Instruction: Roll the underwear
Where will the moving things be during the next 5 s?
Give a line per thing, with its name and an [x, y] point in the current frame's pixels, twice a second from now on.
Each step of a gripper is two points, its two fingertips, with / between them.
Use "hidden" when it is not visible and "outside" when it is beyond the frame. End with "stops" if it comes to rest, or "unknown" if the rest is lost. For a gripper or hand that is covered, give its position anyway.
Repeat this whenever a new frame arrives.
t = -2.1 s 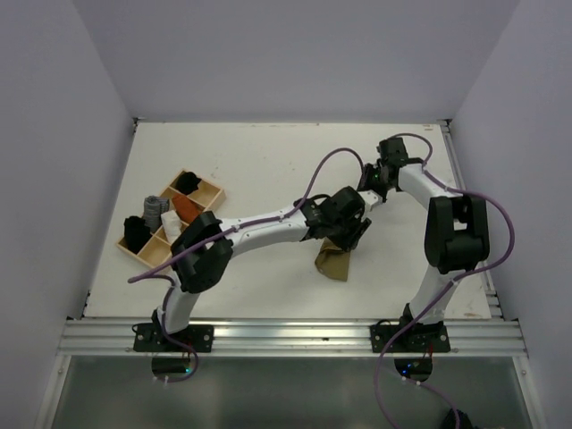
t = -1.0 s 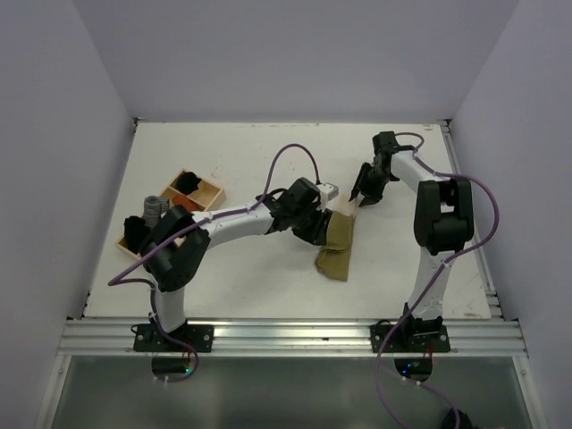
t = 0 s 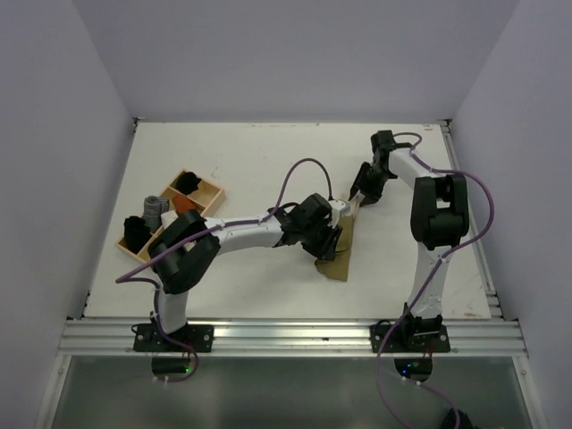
olive underwear with cream waistband: [338, 240] [338, 240] [338, 240] [338, 240] [336, 240] [337, 241] [337, 242] [336, 242] [329, 241] [321, 240] [315, 239]
robot's left gripper: [326, 253]/[333, 258] [328, 253]/[337, 259] [328, 242]/[338, 249] [316, 224]/[318, 224] [322, 236]/[323, 236] [326, 259]/[326, 259] [321, 261]/[323, 262] [335, 231]/[338, 233] [329, 251]/[332, 252] [303, 250]/[307, 253] [289, 227]/[295, 229]
robot's right gripper: [351, 200]/[360, 205] [352, 196]/[357, 199] [356, 199]/[366, 203] [331, 236]/[331, 236] [330, 244]/[330, 244] [342, 249]/[342, 249] [346, 232]/[346, 232] [354, 221]/[354, 221] [352, 199]/[358, 201] [351, 193]/[364, 196] [333, 194]/[345, 195]

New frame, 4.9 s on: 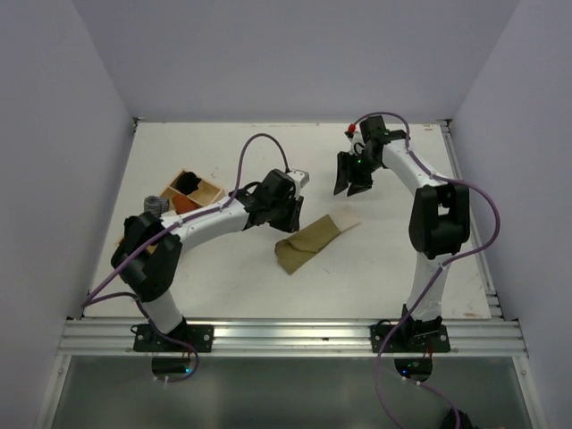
robot's left gripper: [291, 225]/[297, 227] [280, 240]/[283, 241] [303, 224]/[303, 224] [294, 247]/[294, 247] [298, 233]/[298, 233] [288, 246]/[288, 246] [289, 237]/[289, 237] [282, 246]/[282, 246] [279, 247]/[279, 247] [280, 237]/[280, 237] [287, 267]/[287, 267]
robot's right gripper: [336, 193]/[348, 194] [325, 208]/[330, 208] [314, 234]/[314, 234] [313, 234]/[313, 234] [314, 235]/[314, 235] [314, 236]/[314, 236] [315, 238]/[315, 238] [315, 238]/[315, 238] [315, 233]/[316, 233] [327, 199]/[330, 199] [330, 189]/[334, 189]

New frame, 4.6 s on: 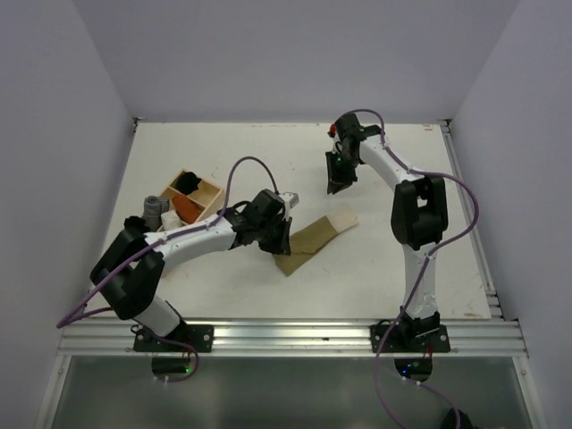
olive underwear with cream waistband: [313, 240] [316, 231] [315, 213] [313, 202] [309, 207] [305, 212] [302, 215] [299, 218] stops
robot's left gripper: [289, 252]/[289, 252] [285, 267]/[285, 267] [271, 201]/[271, 201] [263, 192]/[265, 192] [263, 186]/[265, 186] [250, 212]/[252, 212] [258, 241]/[260, 240] [273, 244]/[275, 244] [273, 246]/[276, 246] [277, 245]/[281, 245] [280, 245]/[285, 244]
robot's right gripper: [329, 192]/[333, 193] [331, 192]/[335, 192] [345, 194]/[349, 194] [347, 196]/[351, 196] [353, 217]/[356, 217] [314, 260]/[317, 260] [316, 261]/[322, 261] [307, 254]/[318, 254] [313, 259]/[319, 259] [313, 259]/[314, 259] [310, 257]/[319, 258]

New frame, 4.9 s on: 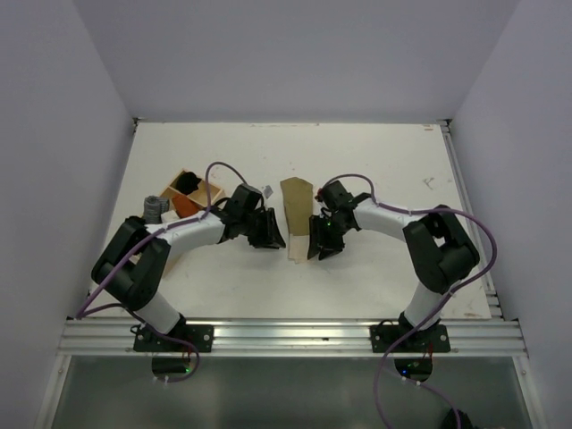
olive underwear with cream waistband: [298, 219] [299, 220] [300, 222] [301, 222] [301, 222] [301, 222] [301, 224] [301, 227] stops
robot's left gripper: [279, 246]/[284, 245] [281, 248]/[291, 245] [275, 257]/[287, 253] [246, 223]/[261, 217] [232, 225]/[249, 219] [231, 225]/[247, 219] [245, 236]/[258, 231] [264, 252]/[275, 243] [277, 256]/[287, 247] [284, 255]/[294, 246] [287, 256]/[294, 248]
robot's right gripper: [309, 257]/[319, 258] [309, 255]/[313, 256] [313, 259]/[317, 260] [302, 243]/[310, 242] [292, 258]/[301, 254] [295, 260]/[303, 257] [298, 259]/[298, 259] [296, 264]/[296, 264] stops

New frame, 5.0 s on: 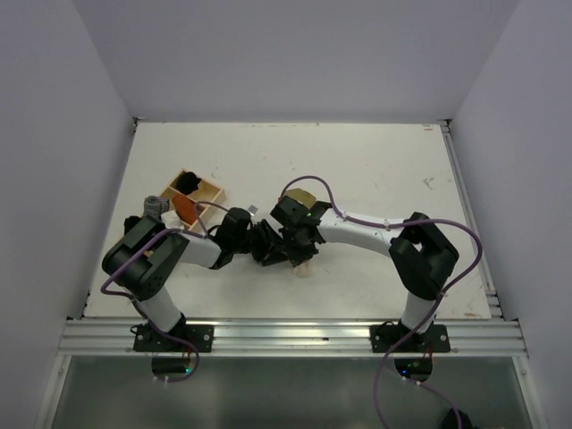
robot's right gripper: [295, 264]/[295, 264] [294, 264]/[294, 264] [293, 264]/[293, 264] [291, 262]/[301, 258] [290, 271]/[301, 262] [286, 271]/[297, 260] [283, 273]/[295, 259] [279, 271]/[292, 258] [287, 269]/[294, 262] stops

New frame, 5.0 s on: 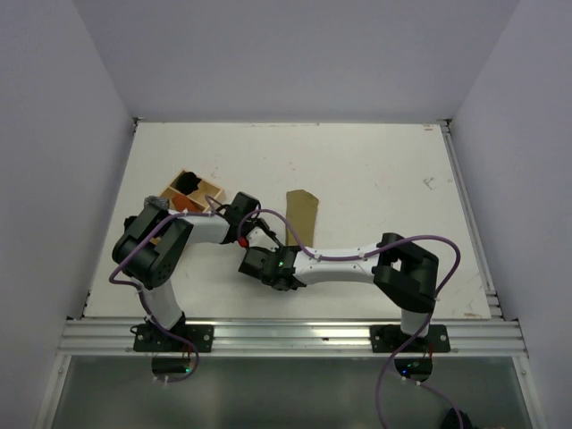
robot's left gripper: [289, 253]/[289, 253] [289, 253]/[289, 253] [289, 254]/[289, 254] [283, 259]/[287, 254] [268, 249]/[275, 244] [266, 240]/[272, 240] [272, 239]/[275, 243] [273, 242]/[275, 247] [273, 244]/[275, 251] [272, 254]/[271, 262] [278, 245]/[277, 253]
robot's right gripper: [284, 272]/[290, 266] [283, 276]/[291, 268] [284, 274]/[290, 269] [289, 274]/[289, 274] [287, 274]/[287, 274] [288, 266]/[288, 266] [282, 262]/[282, 262] stops

